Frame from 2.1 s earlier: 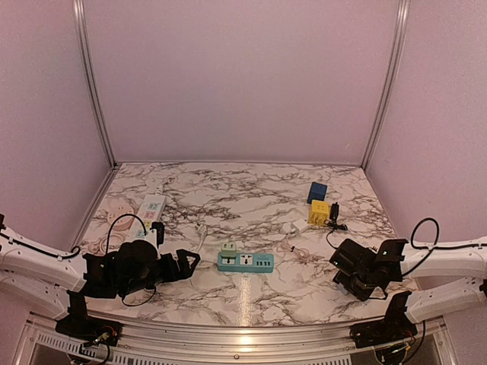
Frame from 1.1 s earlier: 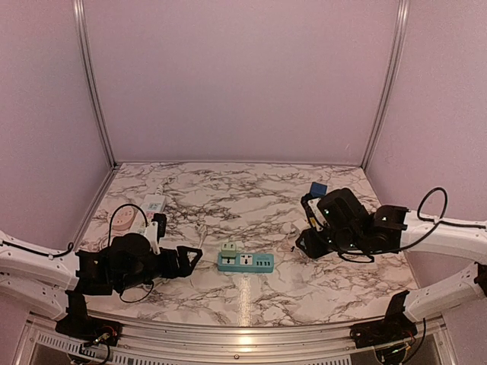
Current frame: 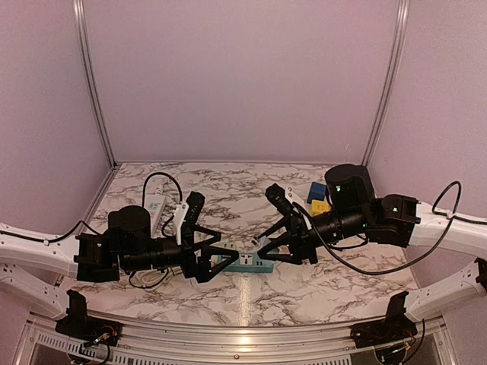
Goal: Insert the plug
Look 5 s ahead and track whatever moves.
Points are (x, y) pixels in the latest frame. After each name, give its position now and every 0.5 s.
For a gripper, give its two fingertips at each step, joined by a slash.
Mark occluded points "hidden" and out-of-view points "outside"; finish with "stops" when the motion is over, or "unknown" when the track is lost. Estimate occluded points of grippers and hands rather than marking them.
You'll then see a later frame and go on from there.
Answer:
light blue plug adapter: (264, 246) (265, 249) (268, 253) (272, 244) (272, 242) (272, 243) (271, 243) (271, 243) (271, 243) (270, 241) (266, 235)
robot's left gripper: (220, 236)/(238, 255) (236, 234)/(253, 249) (243, 234)/(258, 235) (247, 235)/(258, 234) (250, 239)/(260, 237) (252, 238)/(262, 236) (255, 237)/(264, 235) (259, 237)/(264, 236) (263, 235)/(263, 235) (259, 231)/(260, 231) (255, 225)/(255, 225)
robot's right gripper: (259, 254)/(260, 244) (261, 256)/(263, 244) (260, 261)/(263, 248) (263, 249)/(269, 236) (263, 247)/(269, 234) (262, 250)/(268, 237) (261, 251)/(267, 238) (261, 251)/(267, 238) (261, 249)/(267, 237) (269, 248)/(289, 213) (291, 241)/(312, 207)

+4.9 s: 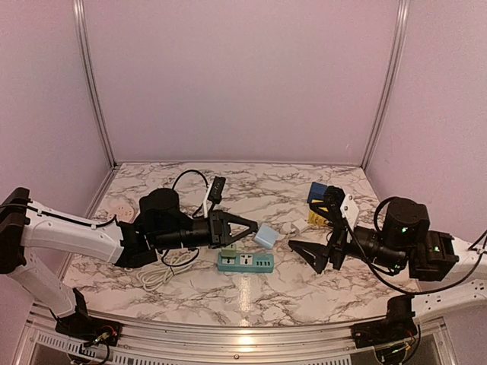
light blue plug adapter: (266, 236) (264, 232) (257, 228) (254, 227) (250, 226) (247, 227) (245, 227) (243, 226) (241, 225) (242, 218) (245, 210)
robot's left gripper: (256, 226)/(256, 226) (253, 220)/(253, 220) (244, 215)/(244, 215) (239, 215)/(238, 215) (238, 219)/(238, 219) (233, 218)/(233, 219) (233, 220)/(233, 220) (228, 219)/(228, 219) (227, 216)/(227, 217) (226, 215)/(227, 221) (194, 217)/(196, 225)
robot's right gripper: (290, 242)/(310, 208) (282, 244)/(303, 212) (273, 233)/(287, 216) (258, 236)/(262, 228) (252, 230)/(253, 225) (244, 232)/(243, 230) (246, 224)/(244, 224) (248, 222)/(244, 224) (245, 226)/(243, 226) (241, 227)/(241, 226) (252, 195)/(256, 192)

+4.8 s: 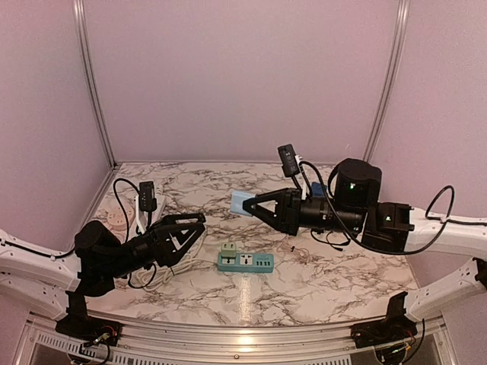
light blue plug adapter: (243, 203) (249, 226) (252, 245) (248, 247) (247, 246) (248, 249) stops
robot's left gripper: (203, 217)/(203, 226) (185, 224)/(194, 229) (180, 230)/(191, 234) (177, 234)/(187, 239) (175, 235)/(187, 239) (176, 235)/(187, 239) (177, 235)/(187, 239) (177, 236)/(188, 240) (177, 238)/(188, 242) stops
robot's right gripper: (245, 204)/(248, 202) (252, 230)/(255, 225) (252, 246)/(253, 240) (246, 249)/(246, 243) (248, 252)/(248, 246) (249, 254)/(249, 248) (249, 256)/(249, 250) (248, 256)/(247, 250) stops

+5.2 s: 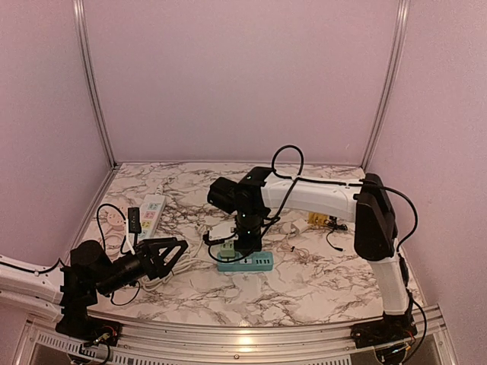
robot's left gripper: (176, 240)/(186, 244) (177, 240)/(187, 244) (177, 239)/(187, 243) (178, 238)/(188, 242) (171, 232)/(182, 235) (173, 233)/(193, 239) (179, 240)/(205, 254) (191, 253)/(215, 273) (200, 251)/(220, 273) (215, 249)/(227, 272) (223, 255)/(229, 268)
robot's right gripper: (245, 256)/(244, 250) (238, 260)/(238, 248) (240, 259)/(240, 245) (242, 249)/(242, 233) (248, 236)/(252, 202) (273, 214)/(290, 183) (283, 210)/(308, 185) (282, 216)/(306, 195) (283, 221)/(307, 201) (285, 218)/(309, 199) (286, 217)/(309, 198)

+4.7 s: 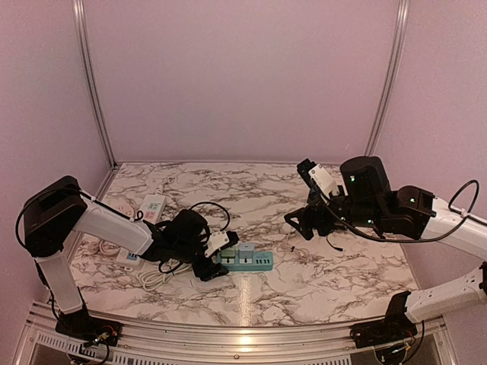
light blue plug adapter: (246, 250) (244, 233) (249, 187) (248, 182) stops
teal power strip: (245, 261) (246, 244) (250, 198) (249, 192) stops
green plug adapter: (228, 249) (229, 238) hidden (240, 186) stops
bundled white power cord: (173, 266) (174, 266) (210, 238) (218, 232) (221, 228) stops
dark blue cube socket: (317, 193) (317, 193) (317, 193) (317, 193) (317, 193) (319, 195) (319, 199) (312, 206) (311, 202) (311, 202) (303, 218)
yellow cube socket: hidden hidden (319, 212) (319, 212) (319, 212) (319, 212) (318, 215) (309, 224) (307, 225) (307, 225) (302, 235)
white charger: hidden hidden (300, 226) (300, 226) (300, 226) (300, 226) (300, 226) (290, 225) (287, 225) (287, 225) (281, 231)
black power adapter: hidden hidden hidden (334, 212) (334, 212) (334, 212) (332, 218) (327, 226) stops
robot's left gripper: (218, 254)/(226, 273) (220, 246)/(229, 256) (230, 206)/(243, 211) (225, 204)/(249, 203) (210, 230)/(236, 229) (192, 252)/(219, 255) (176, 253)/(202, 254) (177, 256)/(204, 258) (177, 256)/(204, 258) (176, 256)/(204, 257) (178, 259)/(206, 261)
robot's right gripper: (286, 217)/(309, 198) (287, 216)/(311, 197) (305, 200)/(336, 186) (335, 173)/(360, 178) (320, 170)/(341, 178) (312, 179)/(328, 188) (306, 200)/(322, 206) (292, 214)/(309, 216) (312, 167)/(331, 173) (304, 188)/(319, 194) (295, 204)/(307, 208)

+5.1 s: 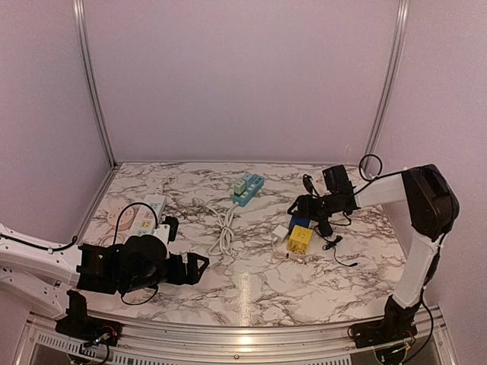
dark blue cube socket: (300, 224) (281, 248) (281, 247) (281, 247) (277, 248) (255, 252) (249, 252) stops
yellow cube socket: (300, 240) (288, 264) (288, 265) (288, 265) (287, 265) (282, 268) (277, 268) stops
white charger: (279, 233) (263, 250) (263, 250) (263, 250) (259, 252) (238, 266) (234, 269) stops
thin pink coiled cable: (291, 256) (280, 279) (280, 279) (280, 279) (279, 280) (273, 285) stops
black power adapter: (325, 228) (325, 228) (325, 228) (323, 229) (313, 233) (297, 250) (301, 235) (301, 234) (292, 235) (278, 238) (278, 238)
robot's left gripper: (180, 259)/(208, 261) (183, 258)/(211, 261) (183, 258)/(211, 260) (183, 258)/(211, 260) (183, 259)/(211, 262) (184, 260)/(211, 262) (184, 253)/(212, 256) (185, 239)/(214, 241) (197, 209)/(225, 207) (202, 230)/(229, 231) (222, 229)/(237, 229)
robot's right gripper: (288, 212)/(300, 215) (267, 234)/(283, 233) (313, 195)/(331, 202) (326, 220)/(342, 232) (301, 231)/(315, 240) (269, 244)/(282, 251) (275, 214)/(292, 220) (307, 209)/(325, 216) (289, 222)/(303, 227) (271, 234)/(285, 236) (283, 214)/(300, 215)

